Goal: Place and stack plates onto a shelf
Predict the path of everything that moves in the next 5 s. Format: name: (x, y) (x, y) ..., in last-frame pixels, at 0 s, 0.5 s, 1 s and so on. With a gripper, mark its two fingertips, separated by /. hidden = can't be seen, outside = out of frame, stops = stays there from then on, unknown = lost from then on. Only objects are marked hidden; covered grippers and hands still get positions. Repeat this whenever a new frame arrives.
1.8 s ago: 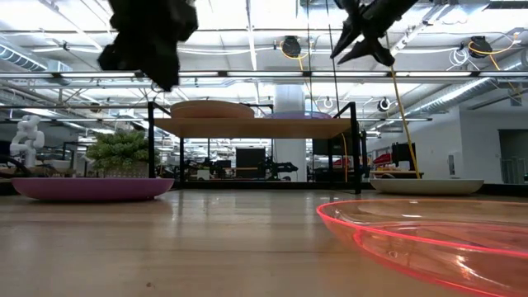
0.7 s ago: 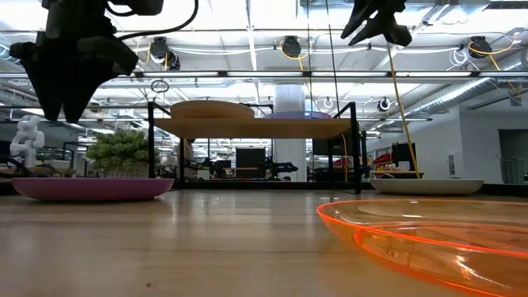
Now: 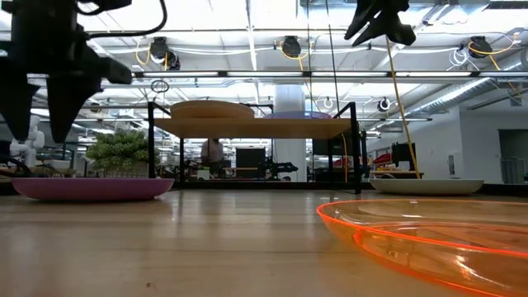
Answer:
purple plate: (93, 188) (93, 188) (93, 188) (109, 188) (133, 176) (157, 117) (193, 58) (224, 30) (222, 50) (212, 75) (212, 99)
robot's left gripper: (20, 139)/(57, 142) (5, 159)/(48, 162) (3, 192)/(47, 191) (25, 197)/(48, 195) (58, 183)/(60, 182) (93, 137)/(95, 136) (140, 80)/(141, 80) (189, 48)/(190, 47) (190, 60)/(191, 59) (176, 81)/(177, 81) (175, 102)/(176, 102)
robot's right gripper: (348, 40)/(352, 46) (350, 36)/(354, 43) (353, 35)/(358, 43) (353, 35)/(358, 43) (356, 42)/(360, 49) (350, 39)/(355, 47) (352, 37)/(357, 45) (358, 39)/(363, 46) (356, 42)/(361, 49) (348, 40)/(352, 46) (347, 40)/(352, 45)

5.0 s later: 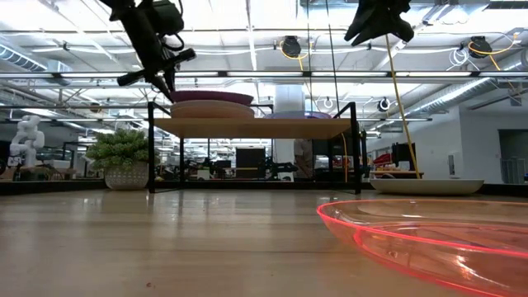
robot's left gripper: (175, 102)/(176, 102) (176, 108)/(178, 107) (176, 108)/(179, 106) (172, 103)/(182, 99) (171, 105)/(172, 105) (170, 105)/(171, 104) (167, 84)/(178, 78) (188, 58)/(197, 50) (191, 43)/(199, 33) (189, 59)/(192, 56) (189, 93)/(189, 92)
robot's right gripper: (347, 40)/(352, 45) (348, 41)/(352, 46) (348, 41)/(352, 46) (347, 41)/(352, 46) (347, 41)/(352, 47) (347, 41)/(352, 47) (356, 47)/(361, 52) (386, 72)/(392, 76) (401, 93)/(409, 99) (402, 77)/(410, 85) (408, 67)/(416, 76)

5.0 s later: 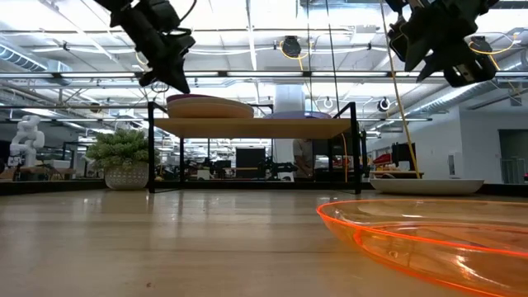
robot's left gripper: (189, 93)/(189, 92) (176, 97)/(176, 97) (171, 112)/(171, 112) (172, 103)/(172, 103) (173, 104)/(173, 103) (176, 103)/(177, 103) (176, 104)/(176, 104) (174, 109)/(174, 109) (180, 102)/(180, 101) (189, 67)/(190, 67) (192, 33)/(192, 33)
robot's right gripper: (408, 67)/(416, 76) (409, 57)/(417, 67) (406, 60)/(414, 69) (406, 60)/(414, 69) (406, 60)/(414, 69) (406, 60)/(414, 69) (406, 59)/(414, 69) (406, 59)/(414, 69) (404, 58)/(412, 68) (405, 60)/(413, 69) (426, 57)/(434, 68)

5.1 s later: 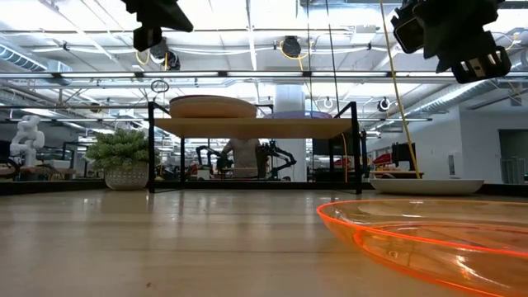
transparent orange plate: (470, 243) (470, 243) (470, 243) (470, 243) (470, 243) (470, 243) (468, 227) (463, 188) (458, 148) (437, 110) (391, 74)
robot's left gripper: (192, 30)/(192, 30) (198, 29)/(198, 29) (191, 30)/(191, 30) (188, 24)/(189, 24) (181, 15)/(181, 15) (195, 13)/(195, 13) (195, 14)/(195, 13) (195, 14)/(195, 13) (196, 15)/(196, 15) (197, 18)/(197, 18) (200, 22)/(200, 22)
robot's right gripper: (427, 53)/(436, 67) (427, 42)/(439, 77) (451, 68)/(463, 108) (477, 135)/(482, 165) (486, 145)/(487, 175) (484, 164)/(491, 198) (520, 169)/(525, 209) outside outside (482, 102)/(482, 102) (375, 35)/(375, 35)

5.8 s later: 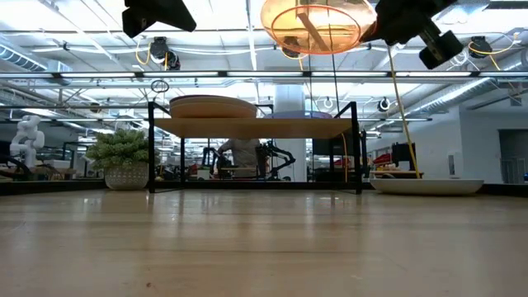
transparent orange plate: (318, 18) (308, 23) (300, 32) (296, 56) (293, 61) (291, 69) (296, 81) (301, 94) (297, 92) (299, 99) (300, 108)
robot's left gripper: (195, 29)/(195, 28) (196, 29)/(196, 28) (200, 34)/(200, 33) (200, 34)/(200, 34) (200, 34)/(200, 34) (200, 35)/(200, 35) (200, 35)/(201, 35) (201, 37)/(202, 37) stops
robot's right gripper: (362, 39)/(362, 39) (343, 39)/(343, 39) (333, 44)/(333, 44) (331, 66)/(331, 66) (321, 73)/(321, 73) (319, 77)/(319, 77) (331, 94)/(331, 94) (332, 96)/(332, 96) (328, 92)/(328, 92) (331, 98)/(331, 98) (332, 103)/(334, 104)

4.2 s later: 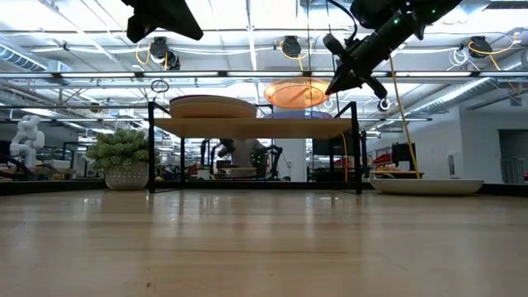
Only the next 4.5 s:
transparent orange plate: (297, 93) (300, 103) (299, 112) stops
robot's left gripper: (202, 38)/(202, 37) (205, 36)/(205, 36) (205, 36)/(206, 36) (202, 40)/(203, 40) (154, 67)/(154, 65) (151, 66)/(152, 64) (157, 67)/(158, 65) stops
robot's right gripper: (328, 93)/(328, 93) (333, 102)/(333, 102) (331, 102)/(335, 105) (332, 92)/(336, 96) (354, 71)/(359, 77) (375, 76)/(381, 81) (418, 138)/(428, 143) (410, 158)/(413, 159) (424, 175)/(424, 173) (432, 181)/(432, 180)

